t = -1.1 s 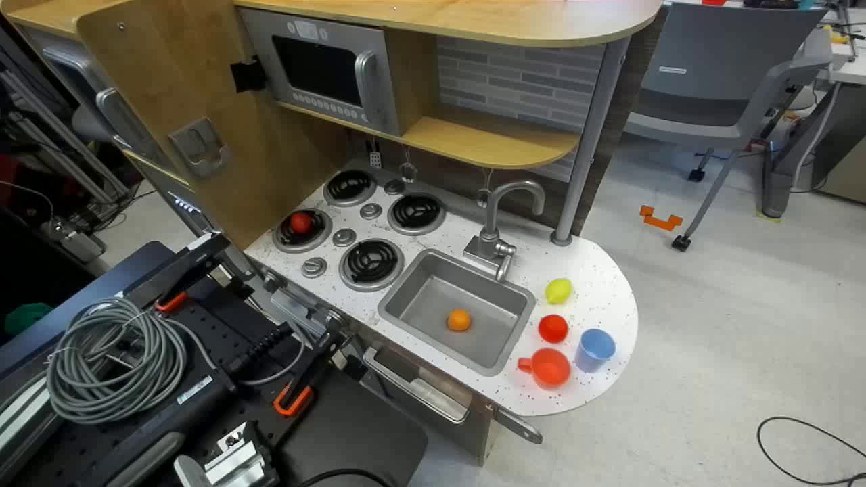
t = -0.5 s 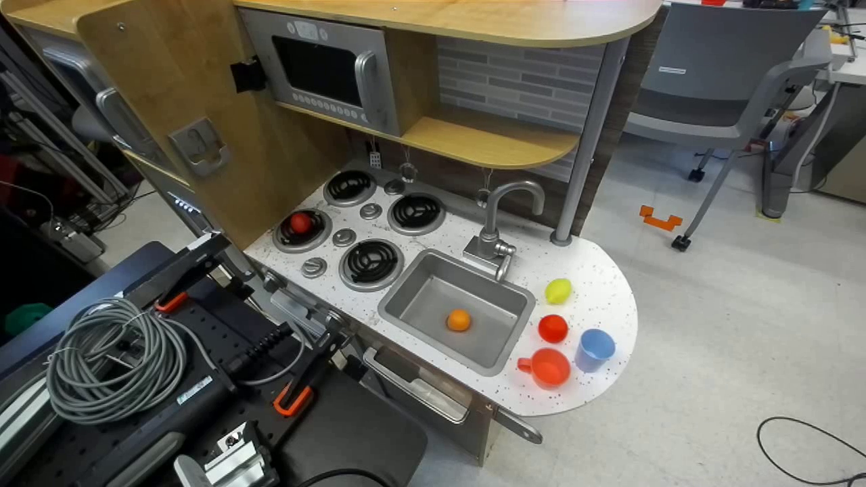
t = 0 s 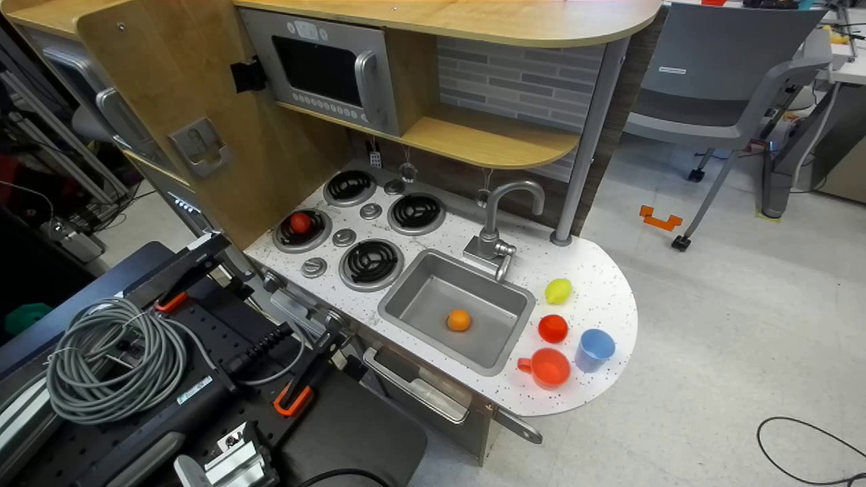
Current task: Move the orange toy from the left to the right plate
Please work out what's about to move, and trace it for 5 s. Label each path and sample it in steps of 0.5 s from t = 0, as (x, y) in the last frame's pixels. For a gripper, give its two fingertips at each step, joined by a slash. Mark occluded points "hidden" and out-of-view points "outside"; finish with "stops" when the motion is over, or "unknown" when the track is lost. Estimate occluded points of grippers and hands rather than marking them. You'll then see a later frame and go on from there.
gripper: outside outside (215, 109)/(168, 118) (272, 140)/(223, 158) (300, 155)/(258, 180) (301, 191)/(263, 213) (320, 212)/(283, 231) (318, 223)/(280, 239) (318, 214)/(282, 229) (314, 220)/(294, 228) (312, 223)/(294, 230)

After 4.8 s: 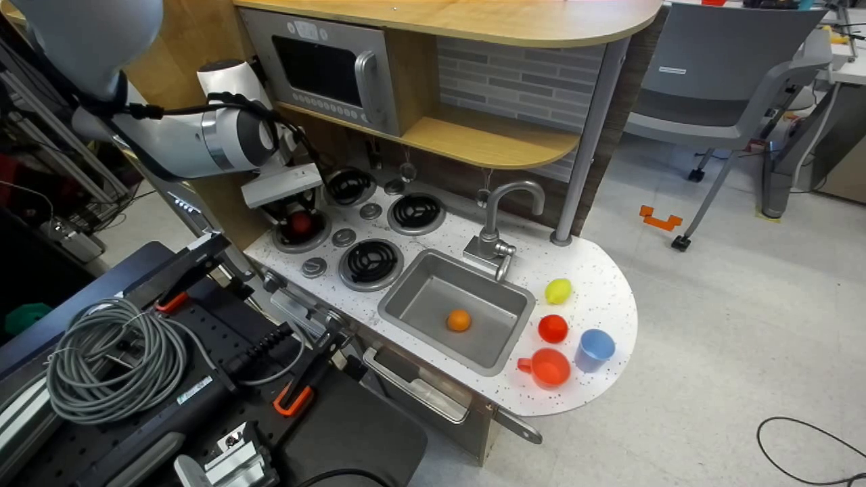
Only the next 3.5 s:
red-orange toy fruit: (300, 222) (297, 232) (324, 251) (352, 263) (363, 260) stops
gripper: (313, 221)/(295, 228) (309, 231)/(290, 238) (339, 252)/(319, 256) (370, 268)/(350, 267) (380, 261)/(361, 259) (383, 256)/(358, 253) (379, 262)/(339, 256) (370, 286)/(329, 268)

